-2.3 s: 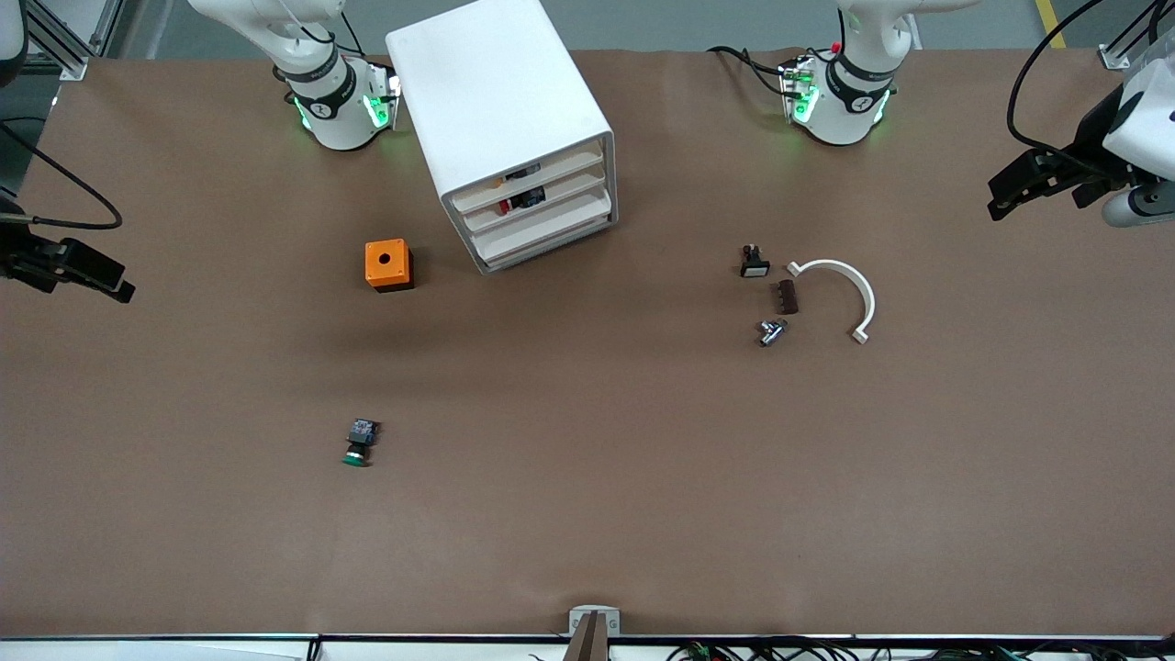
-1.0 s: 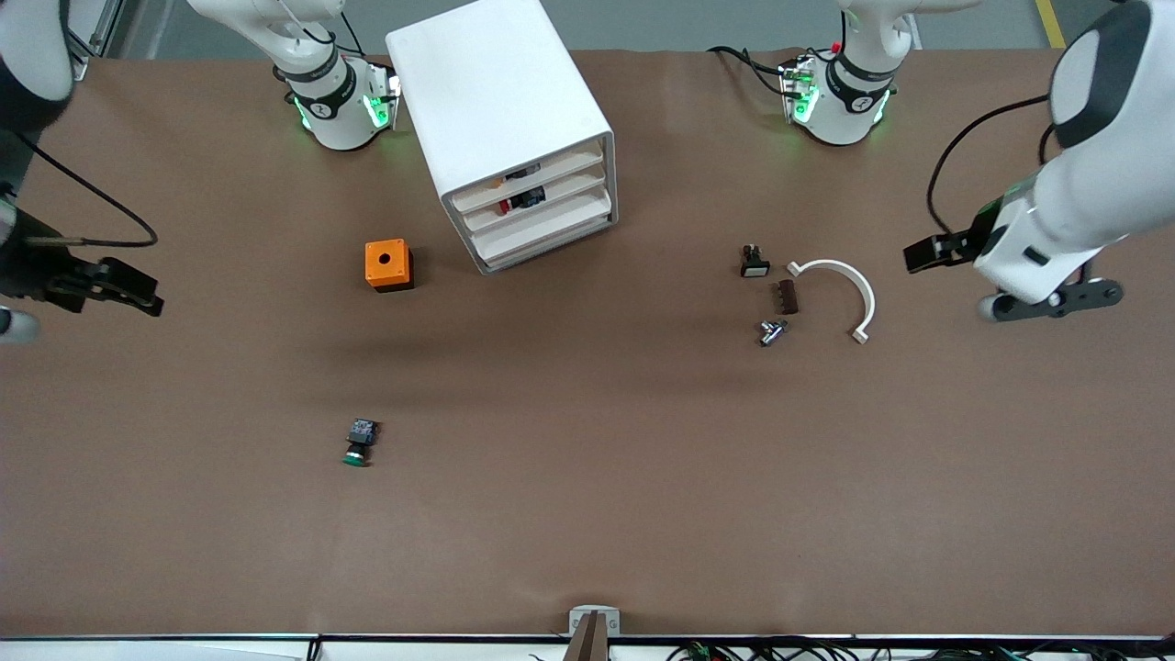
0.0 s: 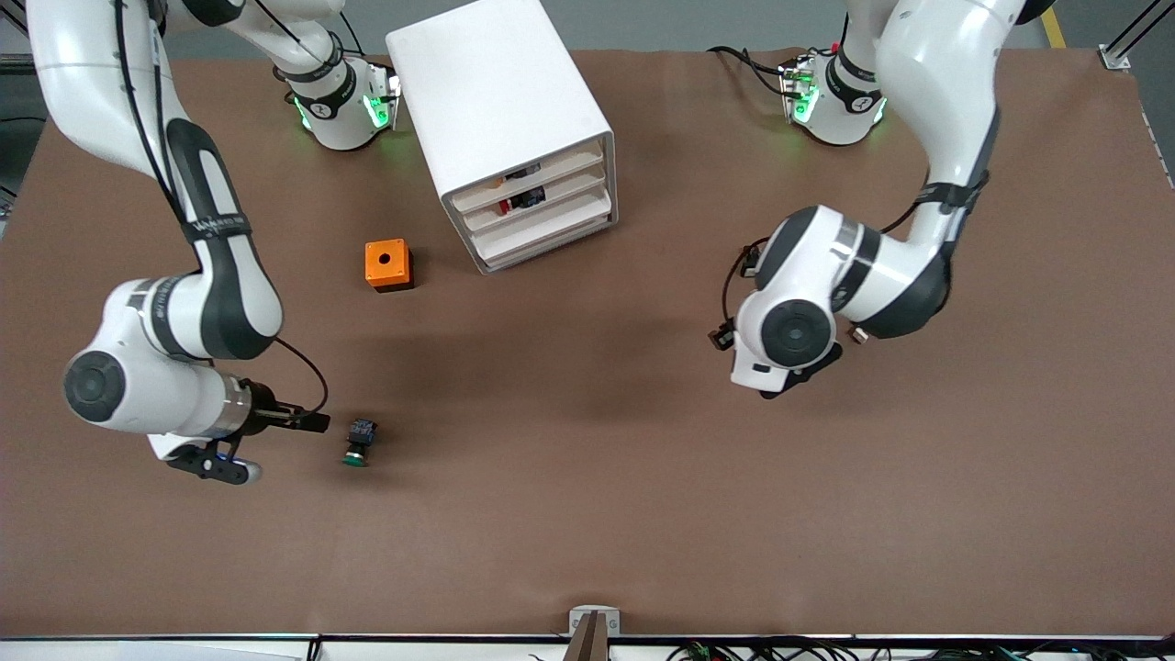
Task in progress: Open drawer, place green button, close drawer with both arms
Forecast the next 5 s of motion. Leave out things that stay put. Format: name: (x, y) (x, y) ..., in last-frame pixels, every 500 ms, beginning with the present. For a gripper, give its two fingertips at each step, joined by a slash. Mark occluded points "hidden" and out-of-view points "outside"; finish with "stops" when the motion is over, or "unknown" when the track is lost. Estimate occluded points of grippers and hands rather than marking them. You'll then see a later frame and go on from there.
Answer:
green push button: (360, 442) (360, 442) (359, 442) (357, 442) (355, 442) (355, 440) (363, 420) (417, 374) (487, 326) (533, 300) (547, 295)
white drawer: (527, 193) (527, 193) (527, 193) (527, 193) (527, 193) (529, 195) (541, 221) (553, 246) (556, 255) stops
robot's left gripper: (727, 327)/(773, 297) (667, 315)/(694, 273) (616, 294)/(623, 248) (594, 274)/(589, 237) (568, 240)/(561, 216) (562, 226)/(560, 221) (579, 264)/(577, 258) (594, 291)/(593, 285) (613, 326)/(609, 295) (685, 377)/(682, 327) (738, 401)/(753, 347)
robot's right gripper: (276, 411)/(324, 422) (321, 423)/(364, 436) (339, 422)/(379, 436) (353, 428)/(372, 434) (351, 429)/(370, 436) (351, 426)/(371, 434) (368, 396)/(387, 407) (421, 349)/(439, 364) (499, 298)/(513, 317) (546, 277)/(557, 297) (564, 277)/(573, 296)

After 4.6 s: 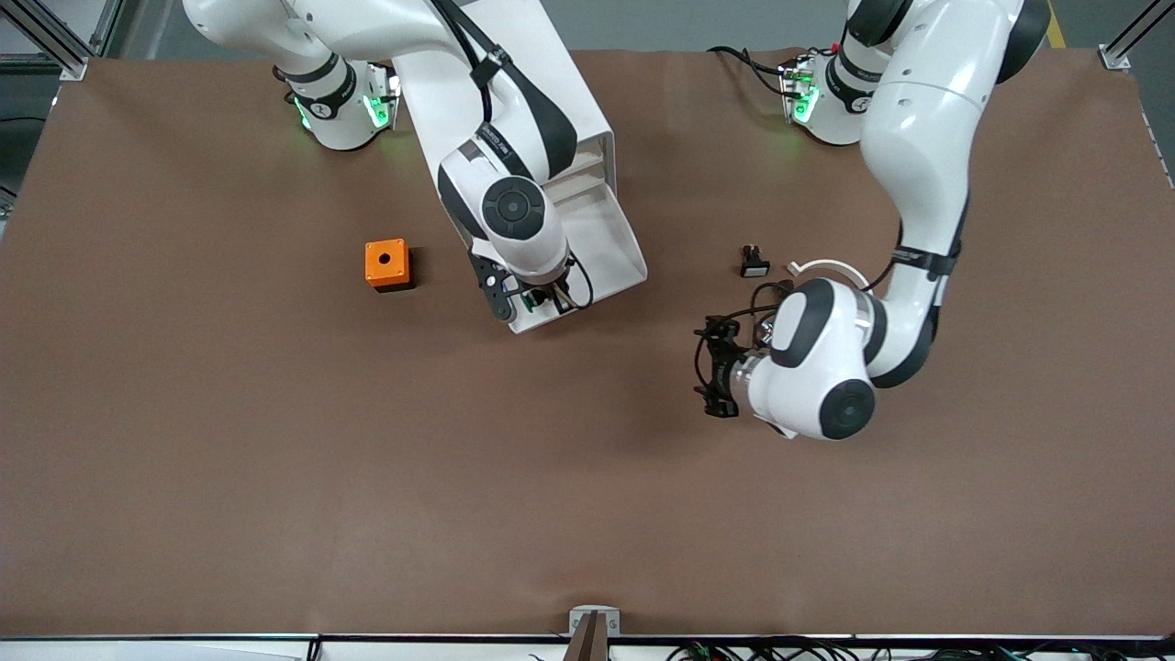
green push button: (542, 296) (548, 295) (554, 294) (558, 294) (558, 294) (556, 290) (551, 277) (535, 244) (528, 227) stops
white drawer: (556, 255) (556, 255) (556, 255) (556, 255) (556, 255) (554, 250) (549, 238) (535, 209) (528, 194) stops
robot's left gripper: (697, 385)/(697, 333) (743, 402)/(763, 350) (756, 399)/(796, 359) (737, 387)/(782, 357) (664, 370)/(709, 347) (598, 333)/(641, 311) (572, 295)/(614, 276) (551, 259)/(592, 240) (551, 244)/(591, 225) (559, 271)/(599, 249) (657, 371)/(699, 340)
robot's right gripper: (551, 276)/(561, 296) (565, 276)/(573, 296) (564, 265)/(580, 302) (489, 315)/(514, 360) (383, 345)/(421, 382) (272, 354)/(318, 384) (162, 324)/(214, 344) (102, 284)/(163, 302) (74, 285)/(138, 297) (52, 271)/(120, 277) (66, 263)/(138, 265)

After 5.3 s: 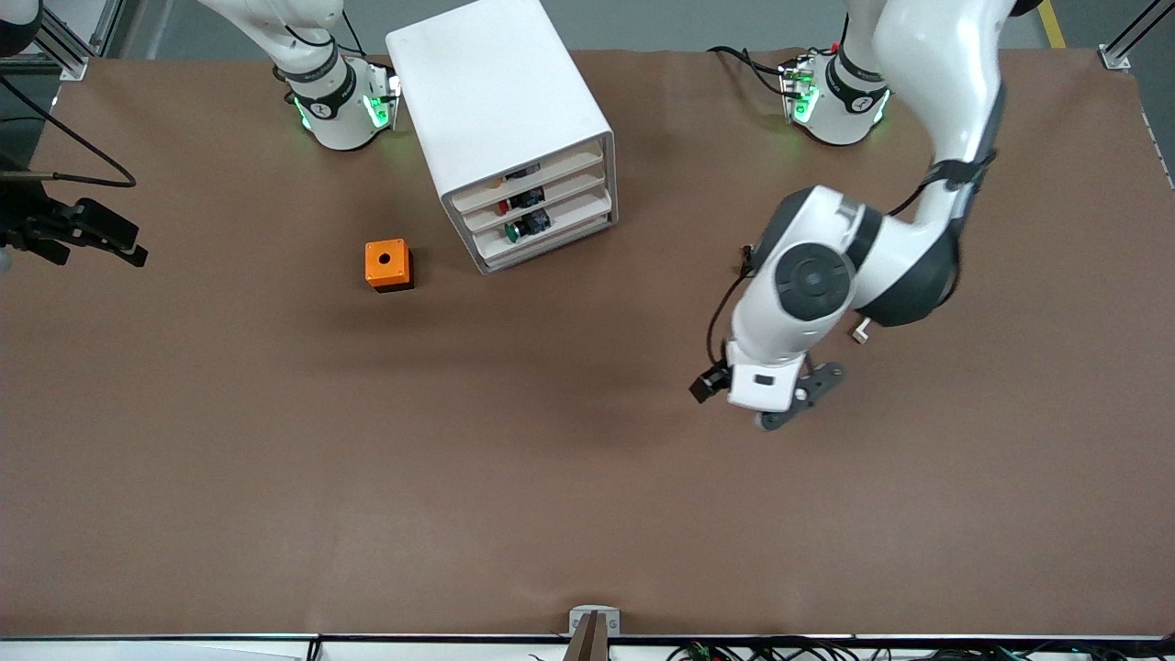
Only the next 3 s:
robot's left gripper: (710, 392)/(756, 358) (843, 372)/(899, 341) (940, 307)/(1013, 290) (993, 235)/(1074, 223) (988, 223)/(1068, 212) (977, 212)/(1058, 202) (976, 212)/(1056, 203)

